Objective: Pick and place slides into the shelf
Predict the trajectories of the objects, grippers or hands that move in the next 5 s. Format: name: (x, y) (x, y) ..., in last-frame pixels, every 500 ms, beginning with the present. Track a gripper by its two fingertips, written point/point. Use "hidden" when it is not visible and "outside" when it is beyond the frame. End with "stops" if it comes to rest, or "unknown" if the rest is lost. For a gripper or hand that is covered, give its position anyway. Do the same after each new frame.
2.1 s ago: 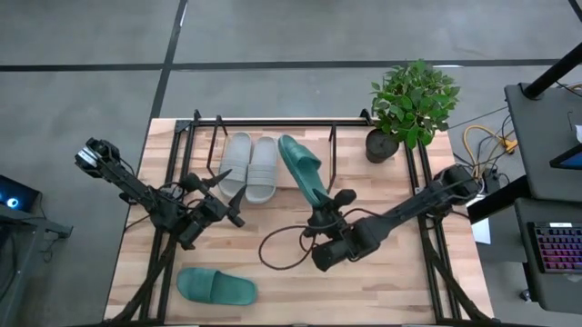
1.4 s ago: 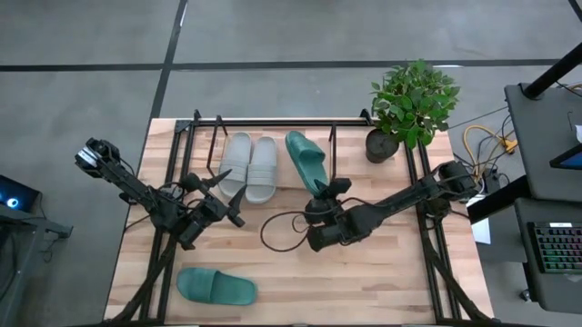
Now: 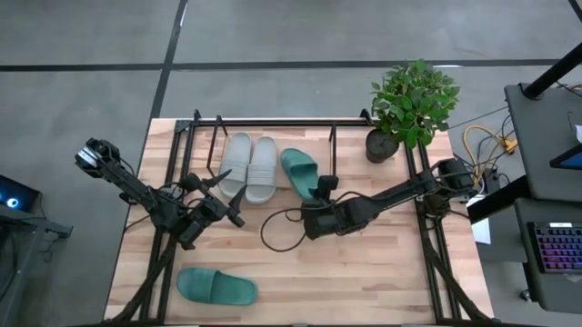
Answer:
green slide sandal: (303, 178) (302, 179) (301, 181) (301, 181) (301, 182) (301, 182) (300, 180) (300, 177) (301, 176) (301, 175) (304, 166)
robot's right gripper: (308, 195)/(309, 189) (306, 207)/(308, 193) (307, 215)/(309, 200) (307, 221)/(309, 205) (298, 219)/(298, 202) (301, 188)/(299, 174) (303, 182)/(300, 170) (302, 175)/(301, 164) (300, 168)/(299, 157) (301, 163)/(300, 158) (304, 152)/(304, 152)

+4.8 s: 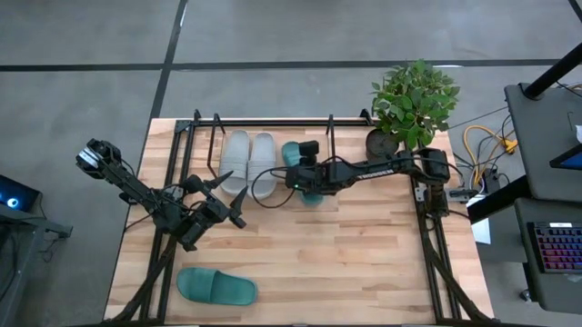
green slide sandal: (302, 173) (306, 156) (310, 146) (312, 148) stops
robot's left gripper: (233, 172)/(246, 185) (233, 172)/(246, 185) (233, 172)/(246, 185) (233, 172)/(246, 185) (233, 172)/(246, 185) (233, 172)/(246, 185) (233, 172)/(246, 185) (233, 172)/(246, 185) (233, 172)/(246, 185) (233, 172)/(247, 186) (238, 196)/(249, 213)
robot's right gripper: (302, 158)/(302, 158) (307, 140)/(307, 140) (314, 132)/(314, 132) (315, 133)/(315, 132) (315, 136)/(315, 135) (316, 139)/(317, 132) (316, 143)/(318, 135) (309, 152)/(313, 142) (317, 179)/(318, 168) (324, 226)/(322, 214) (324, 221)/(323, 209)

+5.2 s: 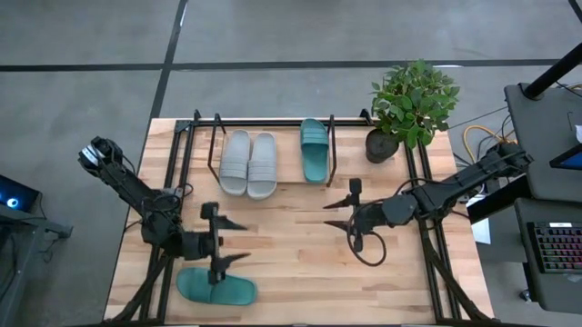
green slide sandal: (216, 287) (216, 287) (216, 287) (216, 287) (216, 287) (216, 287) (216, 287) (216, 287) (216, 287) (216, 287) (236, 297)
robot's left gripper: (248, 229)/(250, 252) (256, 245)/(255, 261) (236, 265)/(244, 267) (204, 287)/(217, 290) (188, 283)/(202, 287) (183, 285)/(196, 290) (187, 280)/(199, 286) (192, 275)/(204, 281) (196, 273)/(207, 278) (197, 271)/(208, 277) (225, 276)/(232, 283)
robot's right gripper: (324, 221)/(323, 209) (323, 219)/(322, 207) (322, 213)/(322, 201) (321, 202)/(321, 190) stops

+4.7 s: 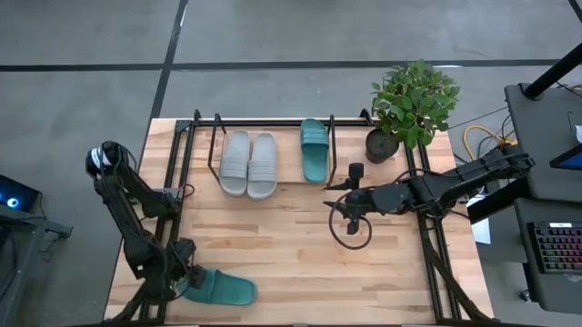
green slide sandal: (216, 287) (250, 304) (250, 304) (250, 304) (250, 303) (250, 302) (250, 302) (250, 302) (250, 291) (249, 271) (249, 256)
robot's left gripper: (198, 270)/(209, 276) (227, 281)/(234, 287) (223, 283)/(231, 290) (228, 292)/(234, 298) (232, 296)/(238, 302) (234, 288)/(239, 295) (235, 289)/(239, 296) (236, 293)/(236, 294) (233, 295)/(233, 295) (230, 260)/(230, 260) (227, 256)/(227, 256)
robot's right gripper: (323, 201)/(324, 189) (324, 199)/(324, 188) (323, 198)/(324, 187) (323, 198)/(324, 187) (323, 198)/(324, 187) (323, 198)/(324, 187) (323, 198)/(324, 187) (323, 198)/(324, 187) (322, 199)/(323, 187) (328, 243)/(324, 232) (316, 256)/(314, 256)

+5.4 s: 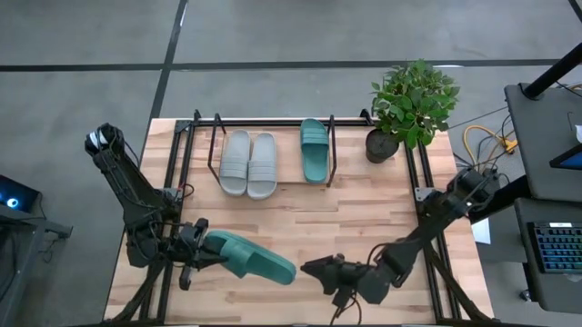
green slide sandal: (249, 257) (249, 258) (250, 247) (248, 239) (251, 238) (256, 242) (259, 232) (262, 228) (264, 228) (265, 226) (280, 199)
robot's left gripper: (227, 258)/(227, 258) (228, 259)/(228, 259) (229, 250)/(229, 250) (230, 246)/(230, 246) (230, 248)/(230, 248) (235, 245)/(235, 245) (240, 236)/(240, 236) (242, 232)/(242, 232) (243, 232)/(243, 233) (244, 231)/(244, 233) (237, 205)/(242, 227)
robot's right gripper: (305, 263)/(301, 267) (305, 269)/(299, 275) (299, 264)/(293, 273) (293, 248)/(286, 255) (300, 229)/(292, 236) (295, 243)/(288, 249) (295, 239)/(288, 244) (296, 231)/(289, 235) (295, 229)/(290, 232) (294, 228)/(293, 229) (300, 218)/(299, 218)

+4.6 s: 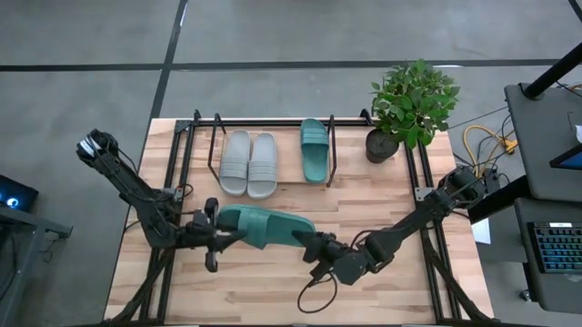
green slide sandal: (265, 226) (284, 193) (286, 192) (288, 164) (280, 158) (286, 156) (290, 154) (288, 155) (287, 157) stops
robot's left gripper: (245, 230)/(245, 235) (232, 198)/(238, 220) (217, 176)/(230, 194) stops
robot's right gripper: (294, 229)/(293, 229) (303, 213)/(303, 213) (301, 213)/(302, 211) (295, 186)/(297, 184) (283, 178)/(284, 177) (285, 170)/(287, 168) (291, 169)/(292, 168) (289, 171)/(291, 170) (283, 181)/(288, 175) (277, 189)/(284, 179) (274, 192)/(282, 178)

